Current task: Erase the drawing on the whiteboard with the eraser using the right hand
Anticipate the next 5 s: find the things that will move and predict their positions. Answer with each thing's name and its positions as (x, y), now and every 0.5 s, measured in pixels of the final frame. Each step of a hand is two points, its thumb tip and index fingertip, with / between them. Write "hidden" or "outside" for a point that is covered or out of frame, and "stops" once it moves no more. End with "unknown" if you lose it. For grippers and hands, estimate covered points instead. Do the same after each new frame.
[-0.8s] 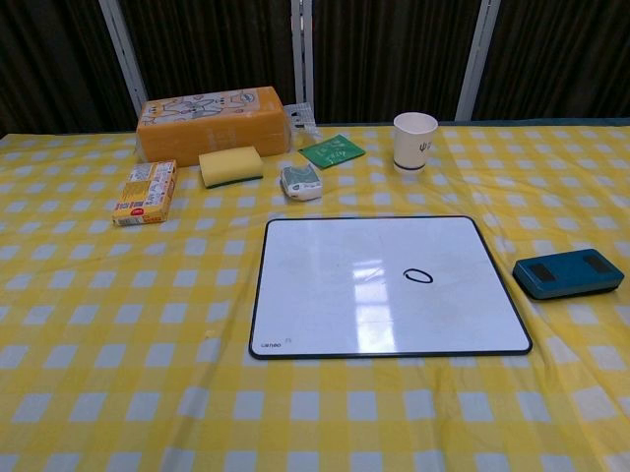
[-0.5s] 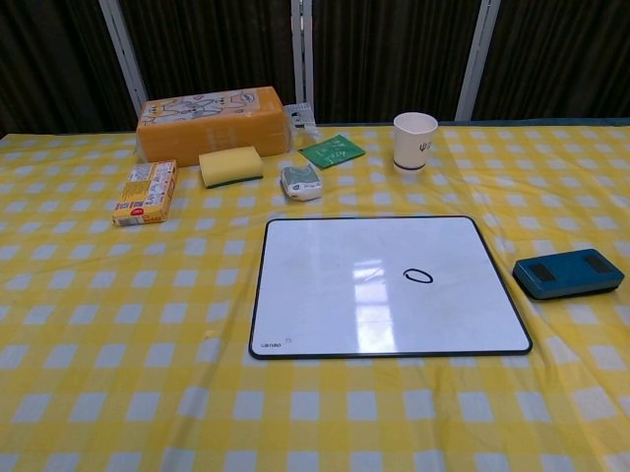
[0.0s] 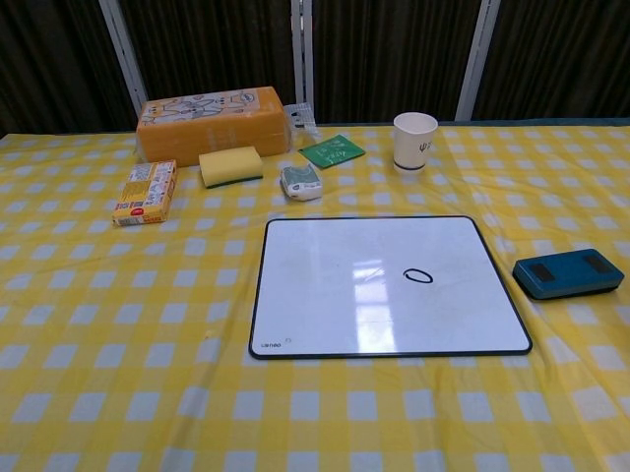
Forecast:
teal whiteboard eraser: (568, 273) (568, 273) (568, 273) (568, 273) (569, 274) (572, 278) (567, 266) (504, 219) (403, 238) (362, 259) (363, 270)
right robot hand: outside (628, 278)/(612, 203) (624, 298)/(564, 228) (576, 298)/(532, 248) (570, 298)/(534, 259) (568, 296)/(540, 265) (561, 285)/(537, 251) (495, 240)/(479, 198) (390, 257)/(378, 213) (348, 277)/(338, 237) (348, 288)/(340, 250)

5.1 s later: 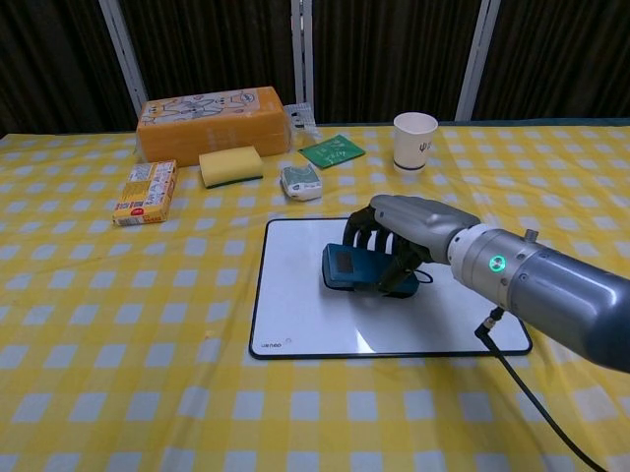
teal whiteboard eraser: (370, 270) (407, 265) (345, 297) (394, 268) (440, 232) (424, 243) (375, 269) (395, 267) (412, 269) (397, 280) (430, 266)
right robot hand: (355, 288)/(348, 251) (392, 280)/(384, 244) (328, 313)/(321, 274) (378, 281)/(372, 246) (424, 245)/(418, 210) (407, 256)/(400, 220) (360, 283)/(353, 246) (380, 280)/(374, 244) (395, 282)/(390, 246) (380, 293)/(375, 256) (413, 279)/(408, 244)

